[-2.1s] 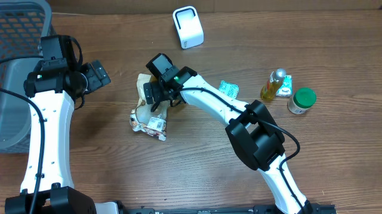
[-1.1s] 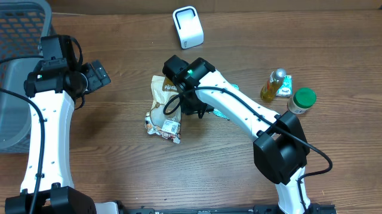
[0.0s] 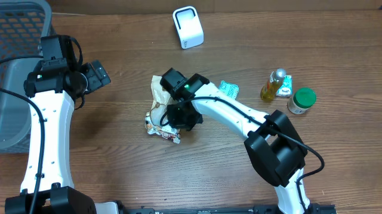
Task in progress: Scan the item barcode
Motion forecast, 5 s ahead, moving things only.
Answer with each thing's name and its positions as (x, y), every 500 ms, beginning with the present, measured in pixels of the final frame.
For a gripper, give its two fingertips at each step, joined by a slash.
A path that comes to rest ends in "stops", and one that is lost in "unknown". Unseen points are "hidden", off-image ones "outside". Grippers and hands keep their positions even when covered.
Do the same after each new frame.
robot's right gripper: (181, 126)/(183, 126) (176, 122)/(179, 122) (194, 122)/(198, 121) (156, 133)/(164, 131) (165, 131)/(171, 130) (176, 129)/(177, 129) (161, 126)/(166, 125) (160, 86)/(177, 81) (170, 85)/(191, 77) (173, 97)/(194, 88) (174, 100)/(192, 92)

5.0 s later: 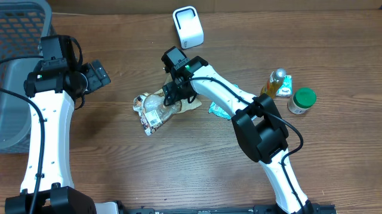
beige snack pouch with clear window: (165, 105) (170, 102) (171, 98) (170, 98) (167, 106) (163, 109) stops
robot's right gripper: (174, 100)/(192, 92) (182, 96)/(187, 94) (183, 83)/(186, 82) (185, 85)/(188, 84) (181, 94)/(184, 93) (178, 96)/(182, 96) stops

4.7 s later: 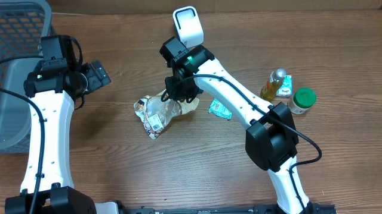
beige snack pouch with clear window: (164, 109) (164, 111) (163, 113) (162, 115) stops
robot's left gripper: (74, 92)/(102, 77) (74, 92)/(102, 77) (74, 92)/(102, 77) (74, 92)/(102, 77) (74, 92)/(102, 77) (74, 92)/(102, 77) (74, 92)/(102, 77) (74, 92)/(102, 77) (74, 92)/(102, 77) (74, 92)/(102, 77) (72, 84)/(100, 69)
robot's right gripper: (179, 97)/(184, 96) (179, 97)/(184, 96) (179, 98)/(184, 96) (178, 98)/(185, 96) (178, 98)/(185, 96) (178, 98)/(185, 96) (178, 98)/(185, 96) (178, 98)/(185, 96) (187, 89)/(194, 88) (185, 90)/(200, 88) (201, 90)/(223, 88)

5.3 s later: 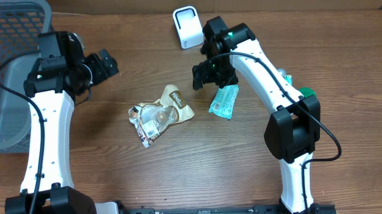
flat teal packet: (224, 100) (224, 100) (225, 100) (245, 102) (255, 103) stops
robot's left gripper: (92, 78)/(116, 64) (134, 95)/(134, 95) (148, 103)/(148, 103) (152, 109)/(153, 109) (150, 126)/(151, 126) (146, 129)/(146, 129) (143, 123)/(143, 123) (143, 126)/(143, 126) (143, 126)/(143, 126) (143, 125)/(144, 125) (142, 120)/(143, 120)
robot's right gripper: (199, 89)/(221, 86) (204, 76)/(205, 76) (212, 98)/(212, 98) (231, 98)/(238, 99) (193, 86)/(207, 85) (183, 90)/(197, 88) (173, 104)/(187, 101) (172, 109)/(184, 106) (167, 106)/(183, 101) (166, 102)/(183, 97) (171, 110)/(182, 107)

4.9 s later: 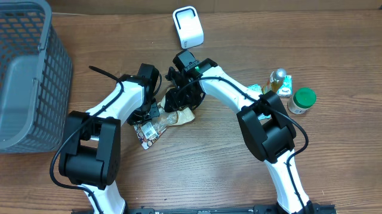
beige snack pouch with clear window: (161, 118) (159, 114) (152, 71) (162, 12) hidden (195, 0) (184, 6) (184, 6) (198, 45) (205, 81) (202, 97)
robot's left gripper: (142, 120)/(143, 120) (143, 107)/(143, 107) (99, 35)/(116, 28) (51, 34)/(81, 15) stops
robot's right gripper: (171, 110)/(182, 107) (171, 105)/(173, 104) (168, 65)/(168, 65) outside outside (200, 4)/(200, 4) (190, 18)/(190, 18) (183, 26)/(183, 26) (209, 47)/(209, 47) (218, 80)/(218, 80) (212, 89)/(237, 84)

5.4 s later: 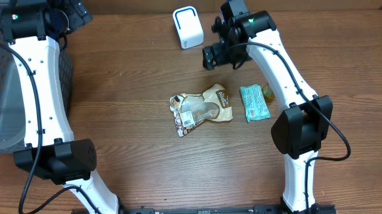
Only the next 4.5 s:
robot's left gripper: (51, 34)/(81, 15) (51, 34)/(81, 15) (47, 31)/(78, 11) outside/(42, 59) (38, 152)/(76, 129) (33, 120)/(72, 106) (40, 146)/(77, 137) (40, 128)/(76, 125) (58, 125)/(92, 125) (81, 120)/(111, 115)
robot's right gripper: (209, 67)/(234, 60) (204, 52)/(229, 45) stops

